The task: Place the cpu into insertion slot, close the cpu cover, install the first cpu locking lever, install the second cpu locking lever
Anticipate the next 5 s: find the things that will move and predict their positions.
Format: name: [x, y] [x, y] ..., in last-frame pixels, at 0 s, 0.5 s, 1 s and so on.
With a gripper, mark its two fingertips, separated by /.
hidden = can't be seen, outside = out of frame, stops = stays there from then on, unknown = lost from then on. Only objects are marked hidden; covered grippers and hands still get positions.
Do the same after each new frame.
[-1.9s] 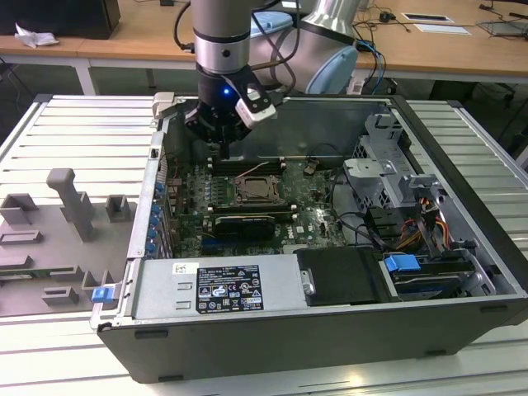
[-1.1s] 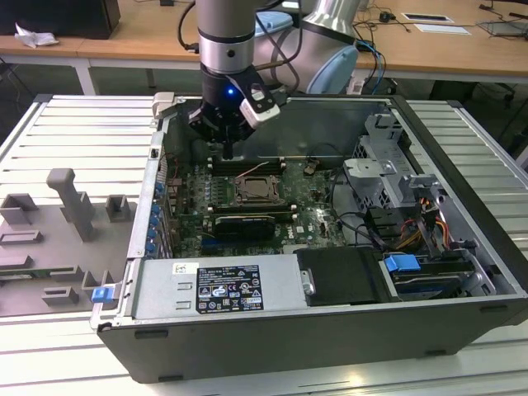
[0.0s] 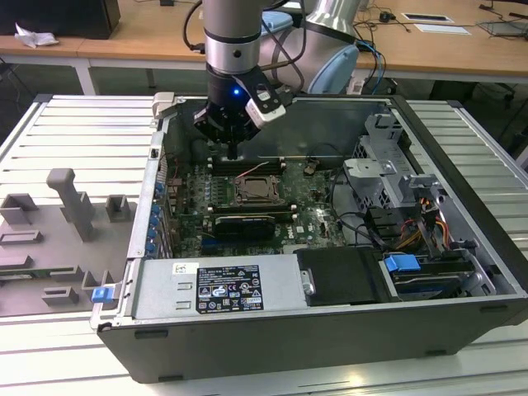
gripper: [226, 162]/[226, 162] [228, 162]/[227, 162] [231, 163]/[231, 163] [232, 163]/[231, 163] [233, 163]/[232, 163] stops

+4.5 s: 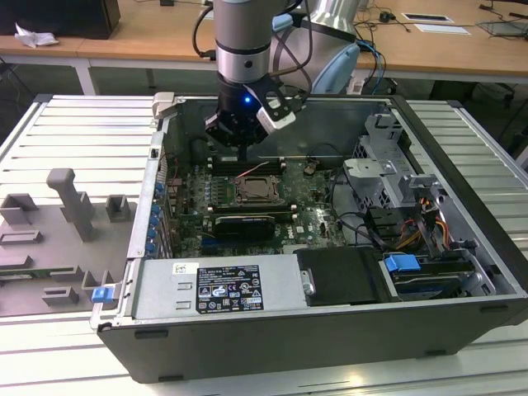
gripper: [236, 163]/[236, 163] [236, 163]/[236, 163] [238, 162]/[238, 162] [239, 166]/[238, 166] [239, 166]/[239, 166] [240, 167]/[240, 167] [245, 168]/[244, 168] [249, 168]/[249, 168] stops

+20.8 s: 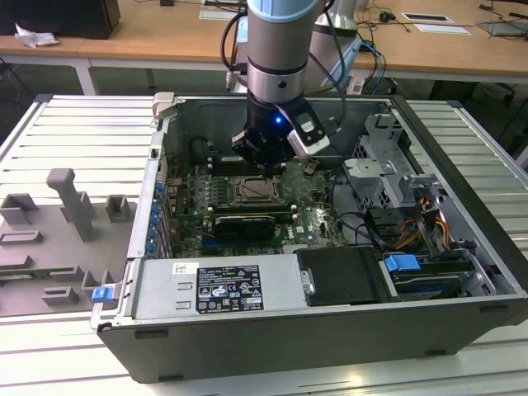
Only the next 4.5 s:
gripper: [263, 180]/[263, 180] [264, 186]/[264, 186] [265, 189]/[264, 189] [264, 192]/[264, 192] [264, 192]/[263, 192] [263, 192]/[263, 192] [263, 192]/[263, 192] [263, 193]/[263, 193] [262, 195]/[262, 195] [258, 196]/[258, 196]

